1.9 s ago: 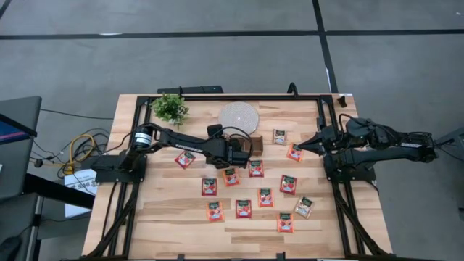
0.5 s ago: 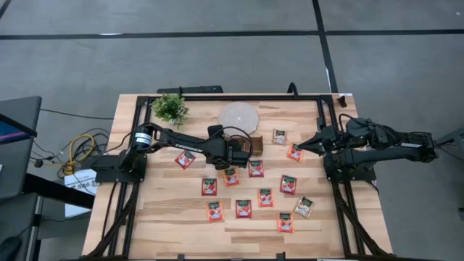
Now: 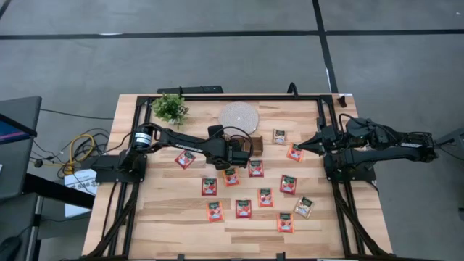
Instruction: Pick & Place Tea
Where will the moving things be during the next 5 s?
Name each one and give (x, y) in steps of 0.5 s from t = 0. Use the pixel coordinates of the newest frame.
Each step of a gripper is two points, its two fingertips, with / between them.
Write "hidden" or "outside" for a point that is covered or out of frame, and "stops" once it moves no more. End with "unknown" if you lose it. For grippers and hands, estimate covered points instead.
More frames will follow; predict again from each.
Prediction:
robot's left gripper: (219, 141)/(219, 141) (219, 140)/(219, 143) (215, 137)/(216, 144) (210, 148)/(213, 155) (180, 148)/(186, 153) (175, 149)/(180, 154) stops
robot's right gripper: (297, 147)/(297, 147) (297, 147)/(297, 147) (297, 147)/(297, 147) (292, 139)/(292, 139) (285, 135)/(288, 129) (276, 128)/(279, 122) (281, 133)/(284, 129) (282, 137)/(285, 133) (282, 137)/(286, 132) (278, 131)/(281, 127) (279, 132)/(282, 128)

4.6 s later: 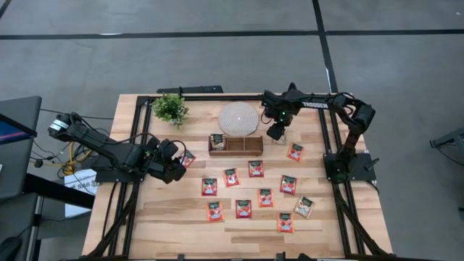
beige tea bag: (279, 137) (279, 137) (279, 137) (279, 137) (281, 137) hidden (263, 140) (243, 151) (231, 155) stops
robot's left gripper: (177, 151)/(182, 157) (178, 152)/(182, 157) (179, 153)/(184, 158) (180, 155)/(184, 160) (180, 155)/(184, 160) (186, 156)/(190, 161) (201, 155)/(205, 159) (215, 146)/(218, 149) (229, 142)/(232, 146) (230, 143)/(234, 147) (232, 145)/(235, 149)
robot's right gripper: (278, 131)/(281, 127) (278, 132)/(281, 127) (280, 133)/(283, 129) (280, 135)/(282, 131) (282, 134)/(282, 133) (280, 131)/(280, 131) (267, 134)/(267, 134) (245, 144)/(245, 144) (236, 149)/(236, 149) stops

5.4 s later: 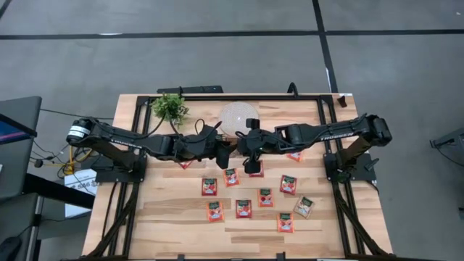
beige tea bag: (232, 152) (233, 153) (227, 147) (221, 140) (220, 138) (220, 137) (220, 136) (220, 138) stops
robot's left gripper: (232, 143)/(236, 146) (234, 143)/(234, 143) (231, 142)/(231, 142) (221, 138)/(221, 138) (216, 135)/(216, 135) (219, 134)/(219, 134) (220, 134)/(220, 134) (220, 136)/(220, 136) (220, 136)/(220, 136) (218, 133)/(221, 135) (218, 131)/(221, 134)
robot's right gripper: (236, 146)/(236, 146) (236, 145)/(236, 145) (237, 146)/(237, 146) (253, 139)/(253, 137) (264, 134)/(264, 134) stops

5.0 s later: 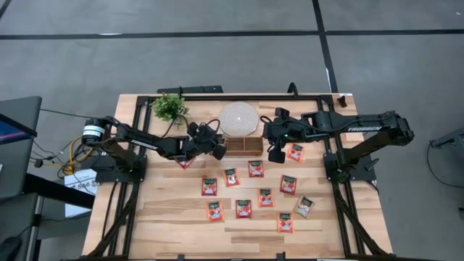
robot's left gripper: (218, 131)/(221, 134) (223, 122)/(226, 125) (221, 129)/(224, 132) (219, 134)/(221, 136) (217, 135)/(220, 138) (217, 137)/(219, 139) (215, 139)/(218, 142) (214, 132)/(217, 135) (216, 135)/(219, 138) (220, 135)/(222, 138) (214, 142)/(216, 144)

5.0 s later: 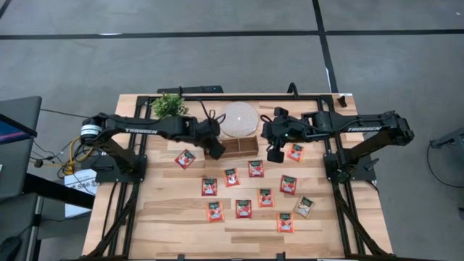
robot's left gripper: (214, 142)/(216, 144) (210, 163)/(213, 166) (208, 162)/(211, 164) (207, 155)/(210, 158) (207, 167)/(210, 170) (191, 156)/(195, 159) (184, 160)/(187, 162) (187, 164)/(188, 166) (186, 166)/(188, 168) stops
robot's right gripper: (262, 136)/(262, 136) (262, 136)/(262, 136) (262, 139)/(262, 138) (262, 139)/(262, 138) (277, 152)/(277, 152) (314, 185)/(314, 184) (314, 193)/(315, 189) (310, 195)/(312, 190) (308, 201)/(310, 195) (309, 200)/(311, 195) (307, 203)/(308, 200)

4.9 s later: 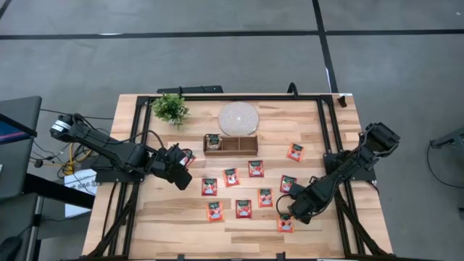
beige tea bag: hidden hidden hidden hidden (242, 166) (238, 167) (232, 168) (228, 168) stops
robot's left gripper: (186, 168)/(188, 170) (190, 169)/(191, 171) (201, 171)/(202, 173) (212, 168)/(212, 170) (213, 167)/(214, 169) (213, 166)/(214, 168) (213, 160)/(215, 166) (213, 161)/(216, 170) (223, 159)/(226, 170) (228, 155)/(231, 166) (228, 155)/(230, 164)
robot's right gripper: (306, 203)/(308, 199) (312, 197)/(312, 197) (310, 195)/(310, 195) (282, 175)/(282, 175) (252, 163)/(252, 163) (239, 162)/(239, 162) (235, 163)/(235, 163) stops

